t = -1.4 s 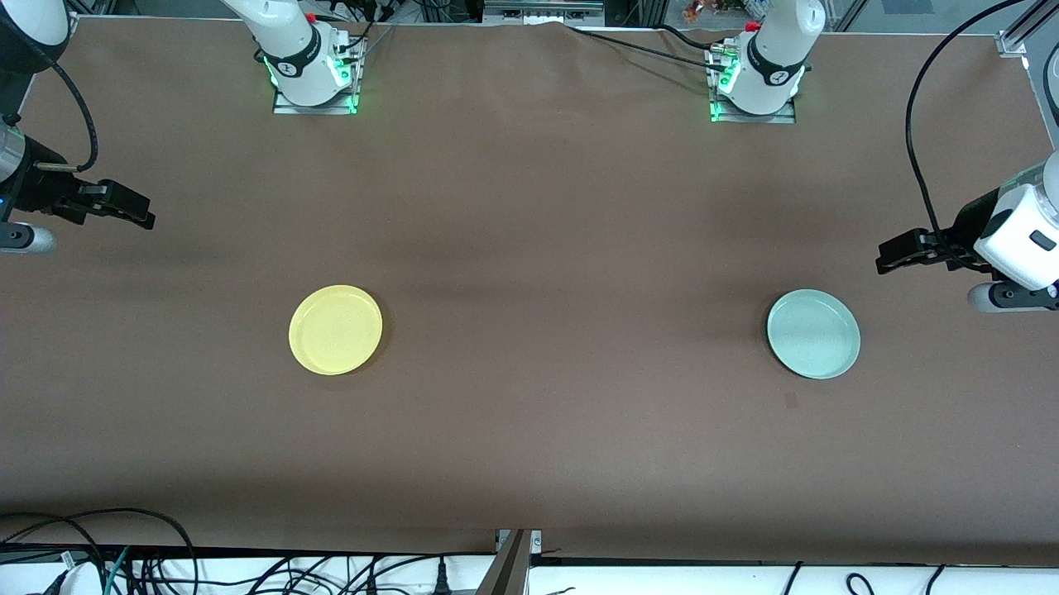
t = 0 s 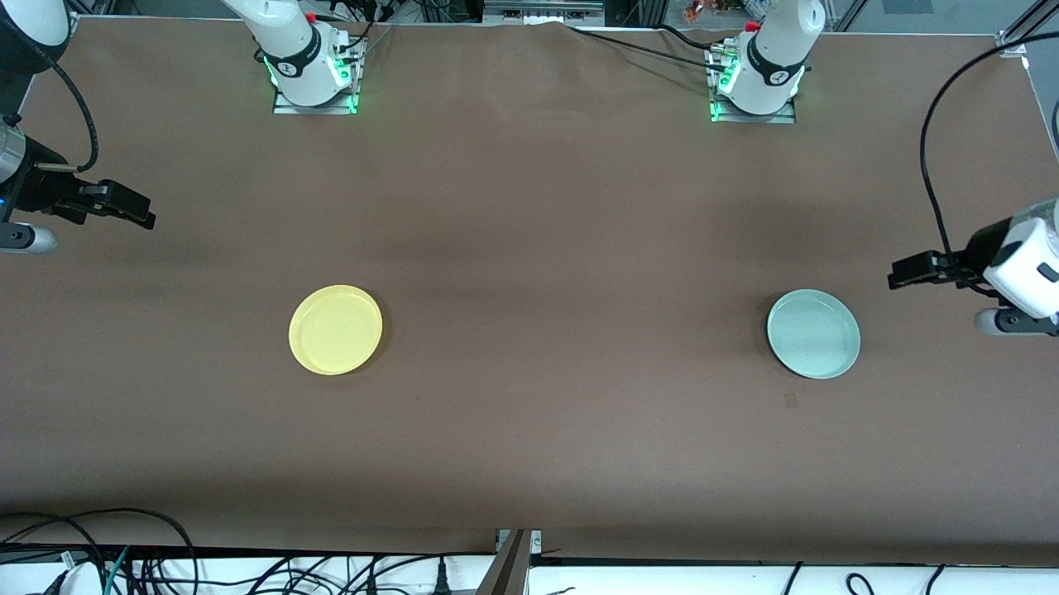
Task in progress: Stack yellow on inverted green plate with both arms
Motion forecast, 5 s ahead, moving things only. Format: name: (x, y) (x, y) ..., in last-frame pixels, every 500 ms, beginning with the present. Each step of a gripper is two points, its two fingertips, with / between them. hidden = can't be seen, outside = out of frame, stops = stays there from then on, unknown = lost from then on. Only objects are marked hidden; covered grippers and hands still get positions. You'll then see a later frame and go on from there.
robot's left gripper: (895, 283)/(957, 283) (916, 301)/(973, 302) (929, 325)/(980, 330) (911, 338)/(951, 341) (877, 335)/(916, 340) (852, 332)/(890, 338) (841, 327)/(878, 332) (840, 328)/(864, 331) (850, 329)/(851, 330) (855, 337)/(856, 337) (866, 359)/(867, 359)

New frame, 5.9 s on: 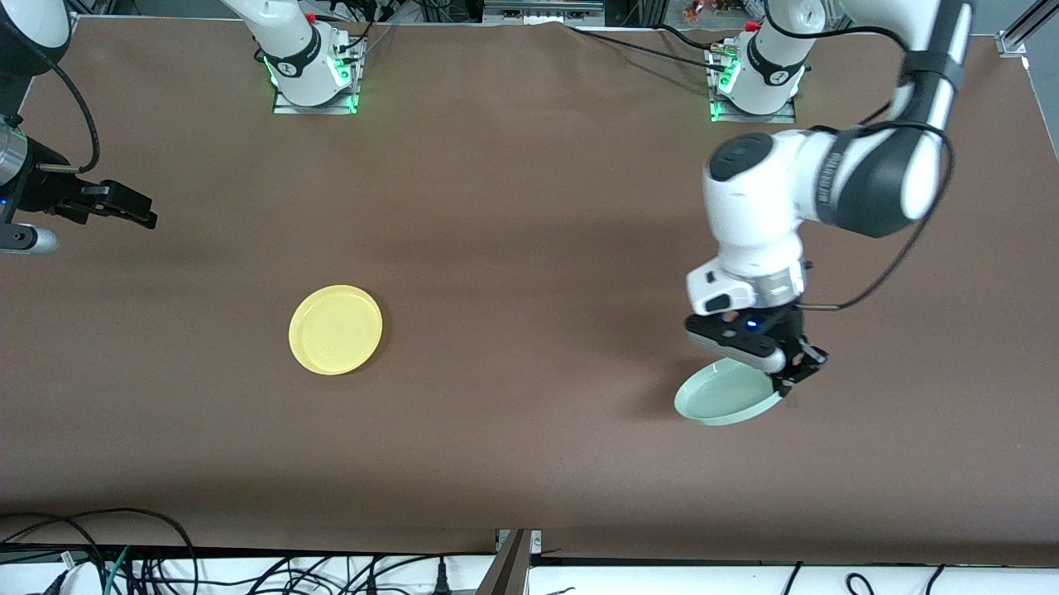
pale green plate: (730, 388) (685, 383) (638, 364) (625, 358) (611, 341) (598, 329) (585, 318) stops
robot's left gripper: (781, 391)/(782, 392) (720, 384)/(721, 385) (645, 345)/(645, 345) (643, 341)/(643, 341) (627, 324)/(627, 324) (603, 300)/(617, 298) (561, 284)/(598, 284) (538, 284)/(582, 283) (553, 294)/(602, 291) (668, 292)/(723, 288) (801, 271)/(860, 268)

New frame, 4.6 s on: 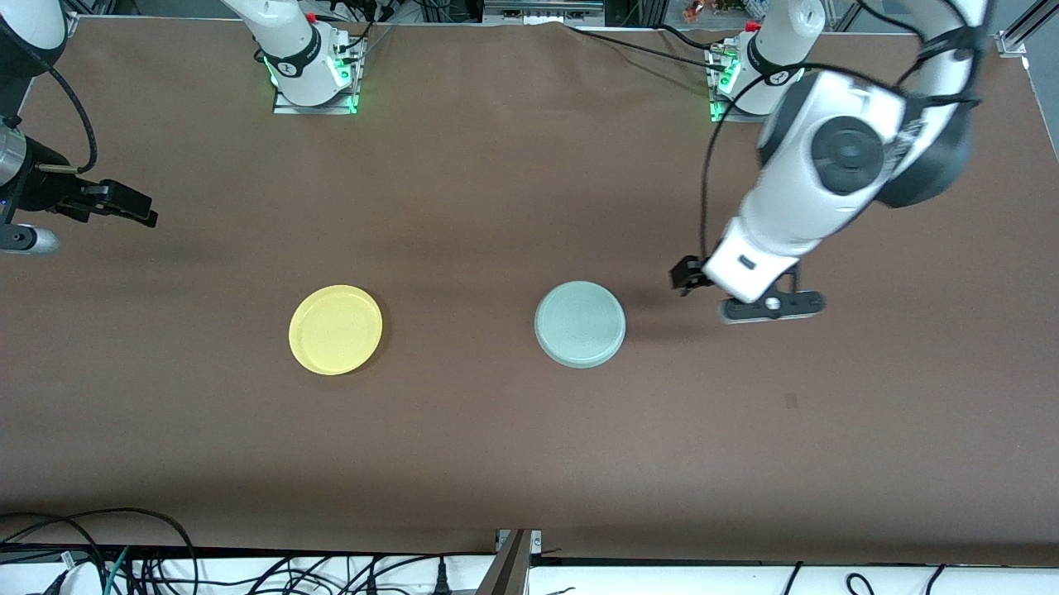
yellow plate: (336, 329) (336, 329) (336, 329) (336, 329) (336, 329) (347, 336) (416, 331) (546, 312) (579, 308) (582, 315) (582, 316)
robot's left gripper: (681, 289)/(737, 285) (813, 269)/(872, 266) (881, 256)/(941, 253) (891, 250)/(951, 246) (886, 246)/(946, 242) (887, 248)/(947, 245) (888, 250)/(948, 246) stops
robot's right gripper: (91, 216)/(151, 220) (107, 216)/(166, 220) (179, 275)/(228, 278) (252, 321)/(293, 325) (281, 333)/(301, 335) (291, 336)/(293, 337) (366, 330)/(367, 330) (504, 304)/(505, 304) (539, 298)/(541, 299) (536, 305)/(540, 305) (515, 310)/(549, 313)

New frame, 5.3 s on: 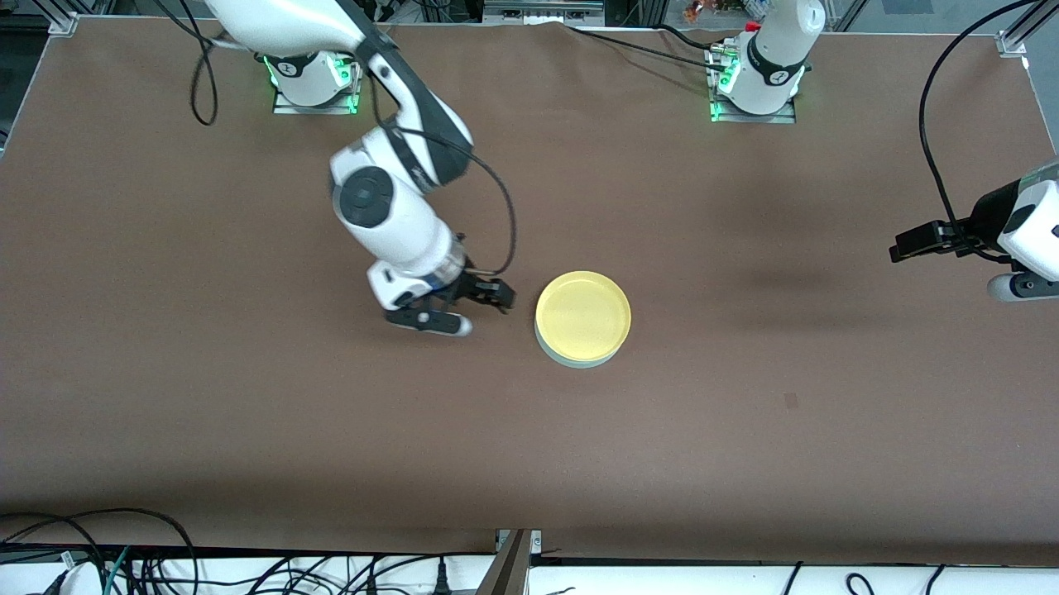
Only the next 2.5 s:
robot's right gripper: (460, 302)/(505, 309) (260, 272)/(315, 279) (141, 246)/(201, 243) (136, 226)/(196, 223) (78, 212)/(138, 216) (76, 213)/(137, 217)

